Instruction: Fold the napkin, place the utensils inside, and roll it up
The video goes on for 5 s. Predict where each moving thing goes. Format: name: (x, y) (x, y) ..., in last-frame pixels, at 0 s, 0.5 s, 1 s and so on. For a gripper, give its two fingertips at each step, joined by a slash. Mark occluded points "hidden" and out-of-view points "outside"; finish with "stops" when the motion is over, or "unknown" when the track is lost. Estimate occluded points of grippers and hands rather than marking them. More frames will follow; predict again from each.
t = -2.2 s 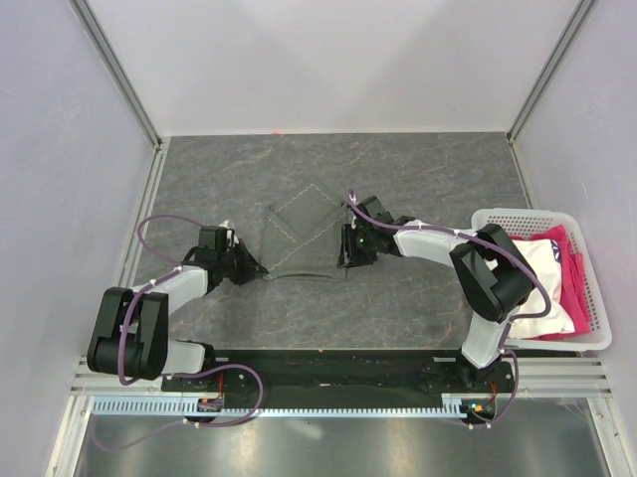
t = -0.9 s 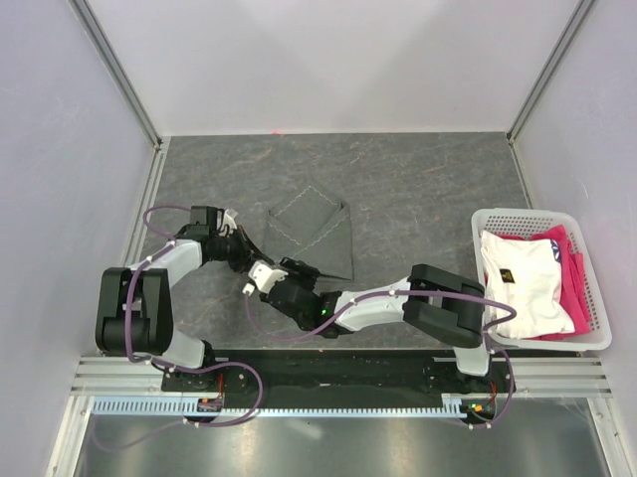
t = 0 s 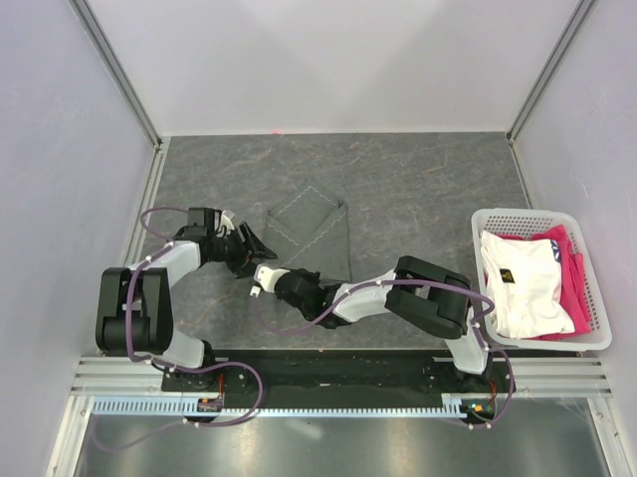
grey cloth napkin: (309, 237) (305, 238) (315, 255) (320, 261) (322, 262) (323, 262) (323, 262) (323, 262) (320, 257) (312, 254) (302, 250)
robot's left gripper: (264, 269)/(275, 256) (247, 271)/(261, 256) (245, 276)/(259, 262) (257, 271)/(272, 266) (276, 271)/(293, 273) (283, 271)/(300, 274) (282, 278)/(301, 281) (286, 284)/(297, 286) (288, 287)/(288, 287) (283, 285)/(283, 285) (276, 283)/(276, 283)
robot's right gripper: (300, 271)/(301, 270) (296, 274)/(296, 274) (311, 294)/(311, 294) (312, 293)/(312, 293) (314, 294)/(314, 294) (314, 294)/(314, 294) (315, 293)/(315, 293) (315, 293)/(315, 293) (310, 291)/(315, 289) (329, 275)/(341, 262) (322, 295)/(332, 271)

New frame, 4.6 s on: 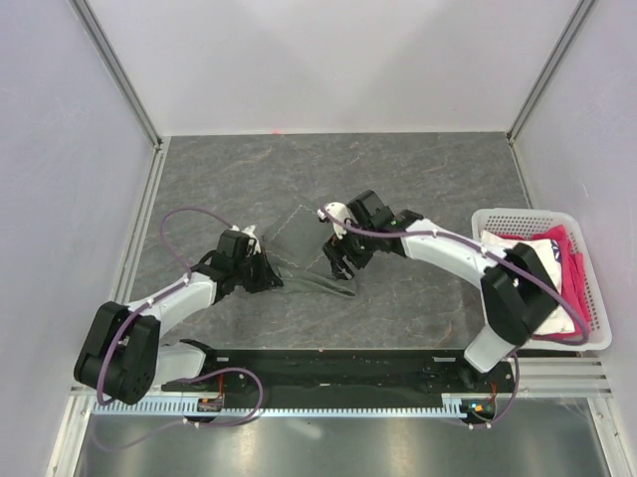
grey cloth napkin: (310, 253) (300, 248) (300, 248) (305, 251) (317, 259) stops
robot's left gripper: (281, 283)/(281, 283) (276, 284)/(276, 284) (276, 285)/(276, 285) (277, 283)/(277, 283) (282, 282)/(282, 282) (282, 286)/(282, 286) (282, 286)/(282, 286) (282, 286)/(282, 286) (282, 285)/(282, 285) (273, 273)/(285, 267) (257, 280)/(280, 269)
robot's right gripper: (333, 277)/(346, 260) (321, 295)/(330, 271) (333, 296)/(339, 277) (340, 290)/(340, 288) (339, 314)/(339, 314) (339, 314)/(340, 312) (330, 283)/(338, 268) (306, 291)/(310, 285) (307, 288)/(308, 286) stops

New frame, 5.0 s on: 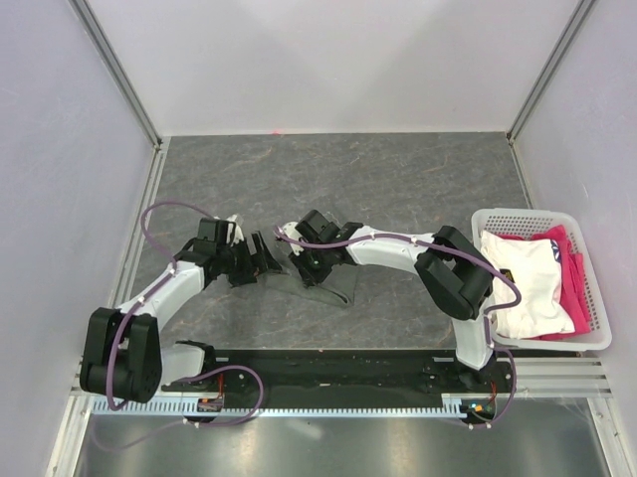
robot's left gripper: (257, 278)/(280, 268) (261, 282)/(281, 272) (267, 277)/(280, 271) (274, 277)/(274, 277) (278, 280)/(278, 280) (279, 283)/(279, 283) (281, 282)/(281, 282) (271, 279)/(286, 271) (265, 285)/(280, 277) (266, 285)/(280, 278) (273, 286)/(277, 283)
robot's right gripper: (306, 285)/(306, 285) (305, 285)/(306, 285) (304, 285)/(304, 284) (302, 285)/(304, 283) (293, 295)/(301, 276) (297, 298)/(304, 277) (292, 295)/(297, 277) (295, 293)/(296, 288) (296, 295)/(297, 292) (295, 299)/(296, 297) (296, 299)/(296, 298)

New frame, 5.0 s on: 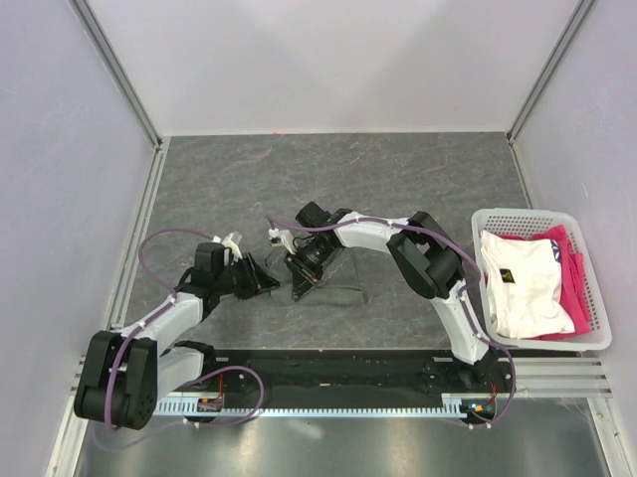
robot's left gripper: (273, 286)/(278, 283) (270, 293)/(270, 293) (270, 295)/(270, 295) (270, 295)/(270, 295) (270, 295)/(270, 295) (270, 295)/(270, 295) (269, 290)/(269, 290) stops
robot's right gripper: (296, 299)/(296, 298) (295, 300)/(297, 296) (302, 283)/(309, 269) (313, 282)/(321, 260) (317, 291)/(325, 269) (323, 297)/(329, 281) (322, 294)/(324, 288) (324, 298)/(330, 282) (325, 284)/(335, 262) (338, 296)/(348, 274) (343, 297)/(354, 276)

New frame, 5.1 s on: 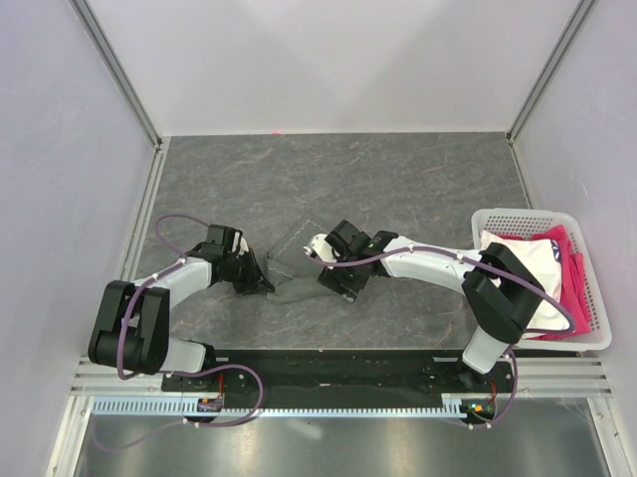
grey cloth napkin: (309, 264) (309, 264) (309, 264) (309, 262) (313, 266) (317, 271) (317, 275) stops
robot's left gripper: (273, 289)/(273, 289) (274, 290)/(274, 290) (275, 290)/(275, 290) (276, 291)/(276, 291) (277, 290)/(277, 290) (263, 279)/(273, 274) (259, 293)/(273, 285) (261, 291)/(274, 283) (269, 290)/(276, 286) (274, 290)/(274, 290) (275, 290)/(275, 290)
robot's right gripper: (344, 297)/(354, 276) (346, 298)/(355, 279) (312, 292)/(318, 268) (306, 301)/(309, 278) (309, 299)/(311, 284) (310, 297)/(311, 293) (306, 303)/(306, 300) (304, 307)/(305, 305) (304, 307)/(305, 306) (303, 306)/(306, 305) (301, 287)/(308, 277)

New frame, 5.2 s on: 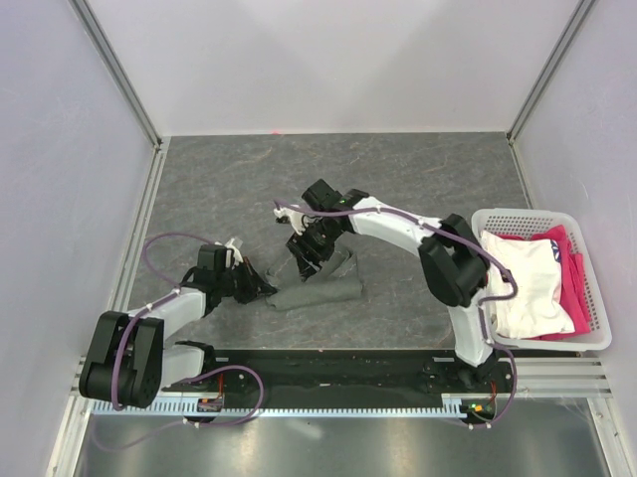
grey cloth napkin: (316, 277) (315, 275) (315, 275) (314, 272) (316, 275) (318, 277) (318, 278) (318, 279) (317, 281) (319, 288) (321, 292)
robot's left gripper: (275, 290)/(275, 290) (274, 290)/(274, 290) (275, 290)/(275, 290) (275, 289)/(276, 288) (255, 278)/(270, 268) (266, 283)/(276, 279) (273, 287)/(281, 283) (276, 286)/(276, 286) (259, 291)/(272, 283) (261, 291)/(279, 280) (271, 287)/(281, 281)
robot's right gripper: (302, 279)/(309, 267) (303, 310)/(307, 286) (303, 305)/(306, 283) (305, 300)/(307, 285) (306, 299)/(307, 291) (308, 302)/(310, 295) (307, 304)/(309, 297) (307, 303)/(309, 298) (305, 303)/(307, 299) (306, 305)/(307, 302) (309, 310)/(310, 308)

